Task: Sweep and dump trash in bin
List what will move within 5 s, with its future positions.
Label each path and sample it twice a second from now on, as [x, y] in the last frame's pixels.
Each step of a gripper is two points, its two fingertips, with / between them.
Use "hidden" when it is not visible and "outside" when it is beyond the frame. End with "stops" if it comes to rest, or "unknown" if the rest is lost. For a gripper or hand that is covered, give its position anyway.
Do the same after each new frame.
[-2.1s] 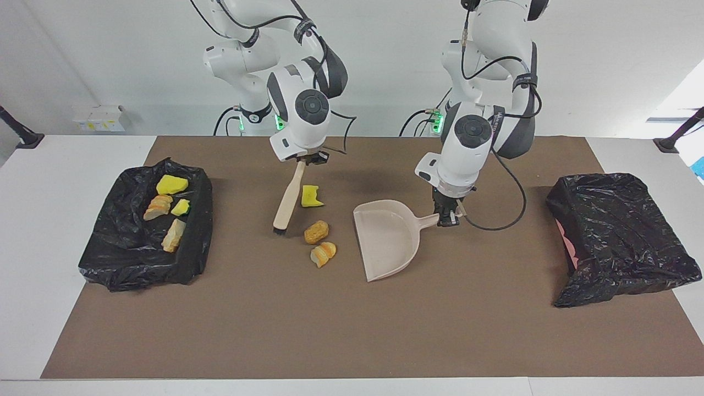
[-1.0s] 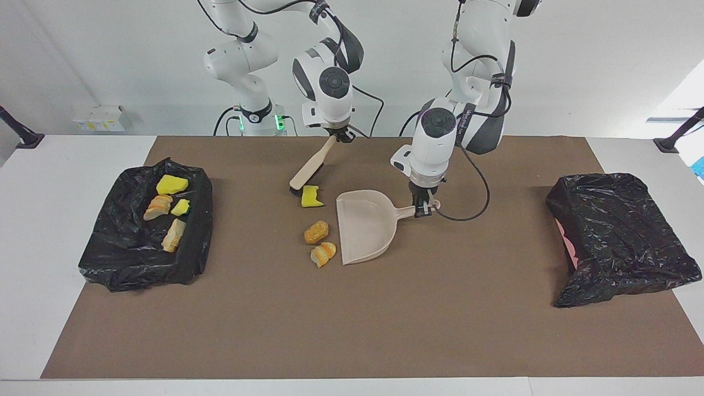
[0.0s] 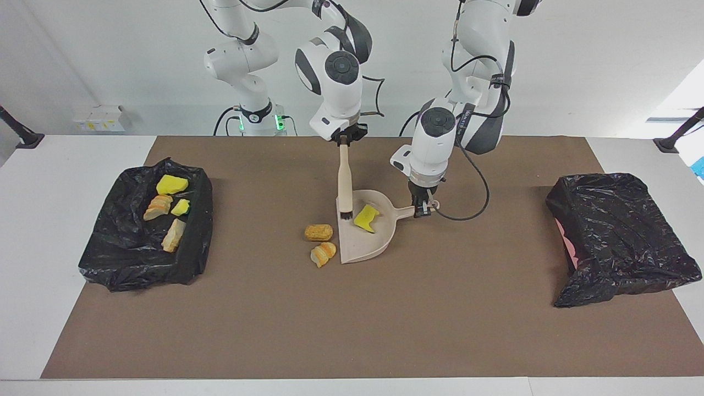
wooden hand brush: [344, 180] [298, 218] [289, 233] [311, 227] [315, 214] [319, 201] [333, 186] [350, 170] [351, 165] [345, 164] [345, 165]
beige dustpan: [368, 224] [368, 224] [368, 224] [368, 224] [370, 225] [371, 225] [393, 237] [438, 248] [490, 250] [543, 234] [580, 213]
yellow sponge scrap: [366, 218] [366, 218] [366, 218] [366, 218] [371, 213] [375, 209] [397, 220] [440, 230] [489, 230] [539, 216] [574, 197]
brown oval bread piece: [319, 232] [319, 232] [319, 232] [330, 229] [351, 227] [373, 225] [396, 237] [441, 249] [493, 250] [546, 234] [582, 214]
orange and cream bread piece: [322, 254] [322, 254] [322, 254] [333, 251] [352, 247] [371, 243] [393, 255] [439, 268] [493, 270] [547, 254] [583, 233]
robot's left gripper: [415, 209]/[417, 217] [415, 209]/[417, 217] [415, 209]/[417, 217] [415, 209]/[417, 217] [415, 209]/[417, 217] [417, 211]/[419, 219] [441, 224]/[443, 233] [490, 237]/[494, 246] [541, 236]/[546, 245] [596, 219]/[603, 229] [641, 195]/[648, 204]
robot's right gripper: [342, 143]/[350, 143] [291, 179]/[299, 178] [279, 196]/[287, 195] [315, 183]/[323, 182] [326, 176]/[334, 175] [313, 164]/[321, 163] [327, 152]/[336, 151] [347, 137]/[355, 137] [345, 136]/[352, 136] stops

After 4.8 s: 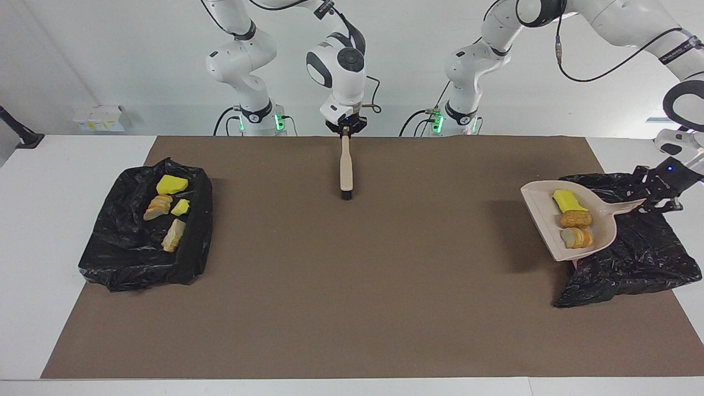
beige dustpan: [573, 218] [588, 207] [624, 201] [649, 203] [679, 198] [674, 195] [658, 202] [623, 213] [530, 225] [452, 229] [392, 238]
yellow sponge scrap: [568, 201] [582, 191] [620, 184] [646, 185] [662, 188] [655, 186] [637, 232] hidden [640, 233] stops
brown oval bread piece: [575, 219] [591, 208] [626, 201] [645, 205] [590, 206] [590, 206] [590, 206] hidden [590, 206] stops
orange and cream bread piece: [576, 238] [592, 227] [628, 221] [650, 225] [607, 248] [607, 248] [607, 248] hidden [607, 248] stops
robot's left gripper: [626, 205]/[633, 214] [664, 186]/[672, 195] outside outside outside outside outside [659, 174]/[669, 183] [563, 183]/[573, 190] [480, 180]/[490, 185] [403, 184]/[413, 186]
robot's right gripper: [342, 137]/[349, 137] [340, 136]/[358, 136] [318, 154]/[346, 155] [246, 174]/[279, 177] [195, 145]/[232, 151] [185, 145]/[223, 151] [178, 145]/[217, 152] [171, 141]/[211, 147] [155, 126]/[194, 133] [160, 126]/[199, 131] [160, 126]/[200, 131]

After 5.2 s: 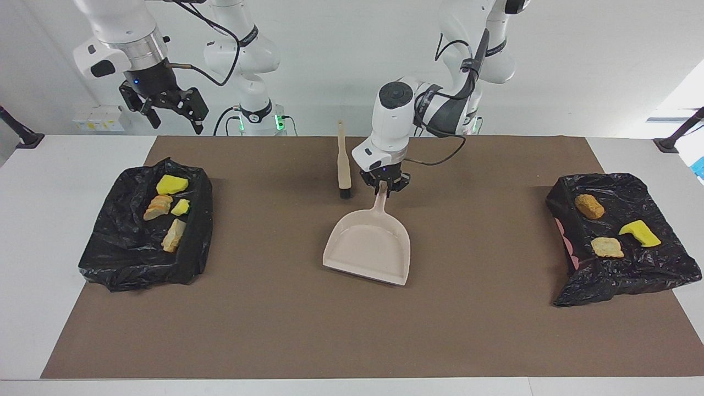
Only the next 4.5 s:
beige dustpan: [368, 244] [344, 253] stops
robot's left gripper: [378, 193]/[388, 195] [339, 209]/[350, 210] [353, 223]/[384, 222] [406, 238]/[438, 235] [463, 233]/[498, 234] [511, 211]/[547, 213] [530, 182]/[566, 182] [542, 158]/[578, 158] stops

